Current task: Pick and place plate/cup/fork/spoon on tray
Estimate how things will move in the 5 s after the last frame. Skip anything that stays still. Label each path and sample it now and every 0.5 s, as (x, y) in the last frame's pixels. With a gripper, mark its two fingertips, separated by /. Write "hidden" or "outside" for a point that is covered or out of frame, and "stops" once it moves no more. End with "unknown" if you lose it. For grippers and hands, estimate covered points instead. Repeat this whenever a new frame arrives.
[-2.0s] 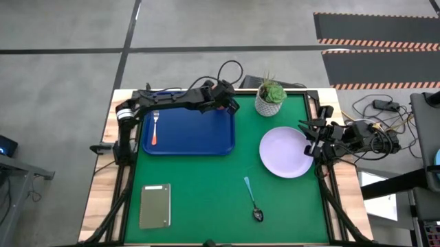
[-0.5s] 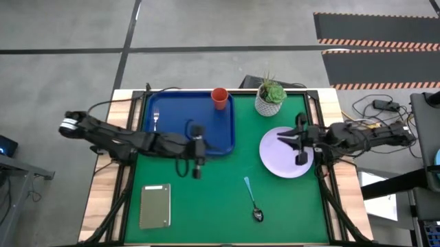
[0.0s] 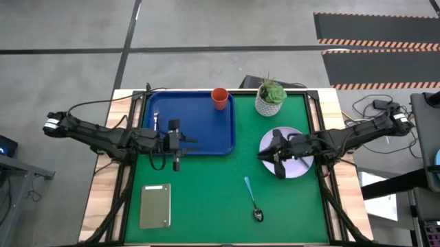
lavender plate: (286, 152) (286, 152) (286, 152) (286, 152) (286, 152) (287, 151) (287, 151) (282, 150) (275, 150) (264, 145) (241, 144)
robot's left gripper: (200, 142)/(200, 146) (192, 138)/(192, 142) stops
robot's right gripper: (257, 159)/(257, 157) (269, 179)/(269, 177) (267, 183)/(268, 182) (262, 175)/(266, 170) (260, 174)/(264, 170) (262, 173)/(265, 169) (262, 172)/(263, 171) (262, 172)/(263, 172) (261, 171)/(261, 171) (255, 171)/(255, 171) (240, 175)/(240, 175)

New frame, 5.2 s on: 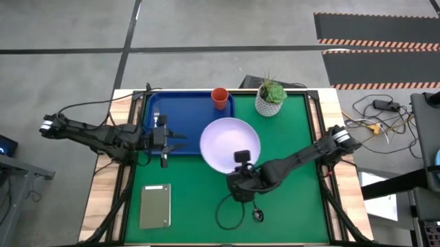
lavender plate: (230, 145) (206, 142) (192, 136) (188, 128) (188, 125) (188, 122) stops
robot's left gripper: (189, 138)/(189, 142) (186, 136)/(186, 140) (186, 136)/(186, 140) (186, 136)/(186, 140) (187, 137)/(187, 141) (187, 137)/(187, 141) (187, 137)/(187, 141) (186, 136)/(187, 140) (187, 134)/(188, 138) (190, 128)/(192, 132) (190, 128)/(192, 131)
robot's right gripper: (231, 175)/(231, 175) (209, 167)/(209, 167) (197, 157)/(197, 157) (191, 146)/(191, 146) (190, 143)/(190, 143) (191, 139)/(191, 139) (192, 139)/(192, 139) (194, 140)/(192, 137) (204, 147)/(203, 143) (213, 158)/(213, 156) (229, 152)/(229, 150)

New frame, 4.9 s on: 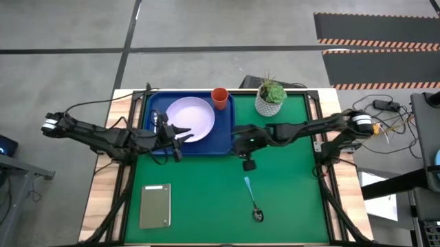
robot's left gripper: (191, 129)/(193, 133) (178, 124)/(179, 124) (163, 120)/(163, 120) (154, 121)/(154, 121) (154, 120)/(154, 120) (155, 121)/(155, 121) (153, 121)/(153, 121) (155, 122)/(155, 122) (155, 120)/(155, 120) (160, 119)/(160, 119) (182, 129)/(182, 129)
robot's right gripper: (226, 154)/(225, 152) (238, 148)/(237, 146) (240, 148)/(240, 146) (241, 149)/(241, 147) (241, 149)/(241, 147) (241, 149)/(241, 147) (241, 149)/(241, 147) (241, 149)/(241, 147) (241, 149)/(241, 147) (243, 157)/(242, 155) (248, 175)/(248, 173)

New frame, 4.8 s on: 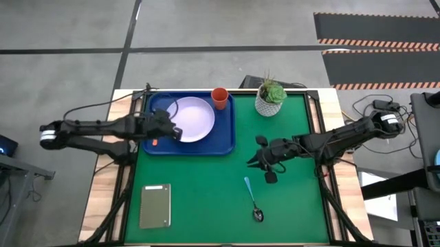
blue-handled spoon: (254, 200) (254, 200) (254, 200) (254, 200) (254, 200) (254, 200) (253, 200) (253, 200) (251, 194) (249, 186) (248, 169)
robot's left gripper: (175, 124)/(175, 124) (192, 142)/(192, 142) (200, 162)/(200, 162) (200, 162)/(200, 162) (199, 162)/(199, 162) (200, 162)/(200, 162) (200, 162)/(200, 162) (200, 161)/(200, 161) (200, 161)/(200, 161) (199, 160)/(199, 160) (204, 157)/(204, 157)
robot's right gripper: (246, 167)/(245, 165) (253, 186)/(253, 184) (261, 202)/(261, 201) (264, 210)/(264, 208) (262, 207)/(261, 205) (254, 209)/(250, 203) (254, 206)/(247, 203) (252, 205)/(247, 203) (249, 205)/(249, 205) (245, 194)/(245, 194) (234, 164)/(234, 164)

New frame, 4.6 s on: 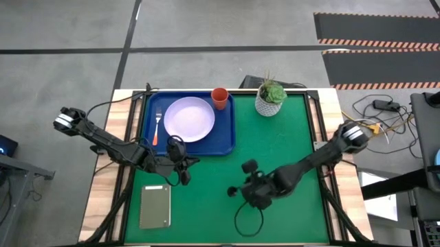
blue-handled spoon: (248, 184) (248, 165) (248, 146) (247, 140) (245, 142) (245, 142) (244, 145) (243, 149) (244, 151) (247, 147) (249, 133)
robot's left gripper: (199, 159)/(199, 159) (206, 157)/(206, 157) (212, 154)/(212, 154) (220, 156)/(220, 156) (232, 146)/(234, 153) (241, 146)/(244, 153) (243, 150)/(243, 150) (243, 154)/(243, 154) (242, 155)/(242, 155) (236, 151)/(238, 159) (216, 137)/(218, 146)
robot's right gripper: (242, 189)/(242, 189) (236, 156)/(236, 156) (244, 138)/(244, 138) (244, 140)/(244, 140) (241, 143)/(241, 143) (241, 143)/(241, 143) (240, 145)/(240, 144) (240, 150)/(240, 147) (241, 150)/(241, 150) (243, 144)/(243, 144) (244, 131)/(244, 131)

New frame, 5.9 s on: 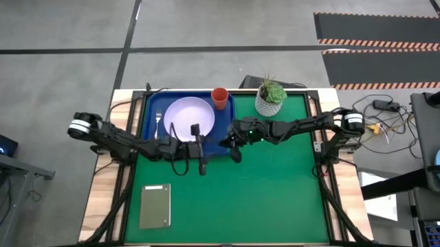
blue-handled spoon: (225, 142) (225, 143) (225, 143) (228, 146) (228, 141) (228, 136) (231, 131) (231, 131) (229, 137) (229, 141) (232, 139)
robot's left gripper: (222, 141)/(224, 150) (224, 139)/(226, 145) (226, 140)/(226, 140) (228, 136)/(228, 136) (228, 113)/(228, 113) (229, 115)/(229, 115) (229, 105)/(229, 105) (228, 106)/(228, 106) (231, 115)/(231, 115) (233, 121)/(233, 121) (236, 118)/(236, 118)
robot's right gripper: (214, 143)/(214, 143) (215, 143)/(215, 143) (215, 144)/(215, 142) (231, 145)/(230, 138) (260, 139)/(258, 132) (256, 134)/(256, 127) (235, 129)/(237, 122) (230, 127)/(231, 122) (228, 140)/(228, 134) stops

